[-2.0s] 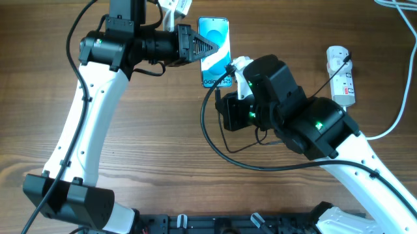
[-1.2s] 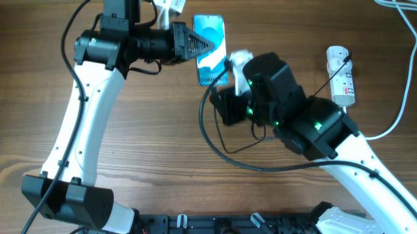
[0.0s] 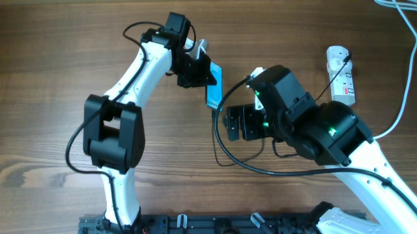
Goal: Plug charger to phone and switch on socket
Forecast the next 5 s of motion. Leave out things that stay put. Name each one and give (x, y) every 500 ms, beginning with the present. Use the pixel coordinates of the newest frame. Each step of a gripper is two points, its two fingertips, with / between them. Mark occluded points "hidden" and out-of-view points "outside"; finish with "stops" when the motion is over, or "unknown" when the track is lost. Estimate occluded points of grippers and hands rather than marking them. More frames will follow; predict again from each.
blue Galaxy S25 phone: (214, 86) (213, 90) (213, 94) (209, 97) stops
black charger cable plug: (214, 114) (212, 117) (211, 120) (208, 123) stops
robot's left gripper: (215, 84)/(215, 83) (214, 90)/(214, 90) (214, 92)/(214, 92) (200, 96)/(211, 94) (179, 97)/(206, 92) (151, 55)/(185, 46) stops
robot's right gripper: (225, 120)/(261, 114) (225, 120)/(261, 115) (225, 120)/(262, 115) (227, 122)/(263, 117) (239, 118)/(278, 117) (314, 77)/(349, 93) (376, 61)/(403, 87) (360, 76)/(384, 97) (351, 76)/(374, 95) stops

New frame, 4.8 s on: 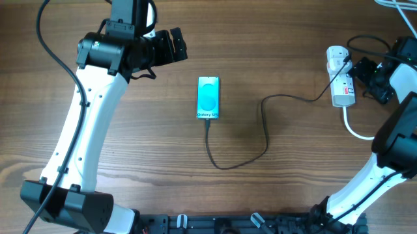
robot's right gripper: (352, 74)/(374, 93) (350, 74)/(372, 94) (347, 76)/(369, 95) (365, 77)/(389, 101) (338, 86)/(370, 105) (323, 111)/(353, 131) (316, 112)/(345, 131) (300, 108)/(341, 101) (293, 122)/(331, 112) (289, 122)/(324, 115) (293, 122)/(328, 117)

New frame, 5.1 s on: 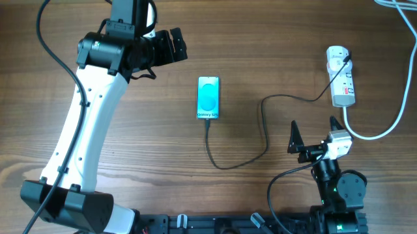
robot's left gripper: (151, 56)/(184, 47) (151, 56)/(184, 47) (151, 56)/(184, 47) (147, 63)/(181, 55) (144, 95)/(176, 91) (135, 109)/(166, 113) (125, 124)/(159, 129) (123, 123)/(156, 128) (118, 123)/(151, 126) (108, 124)/(143, 124) (107, 124)/(143, 124)

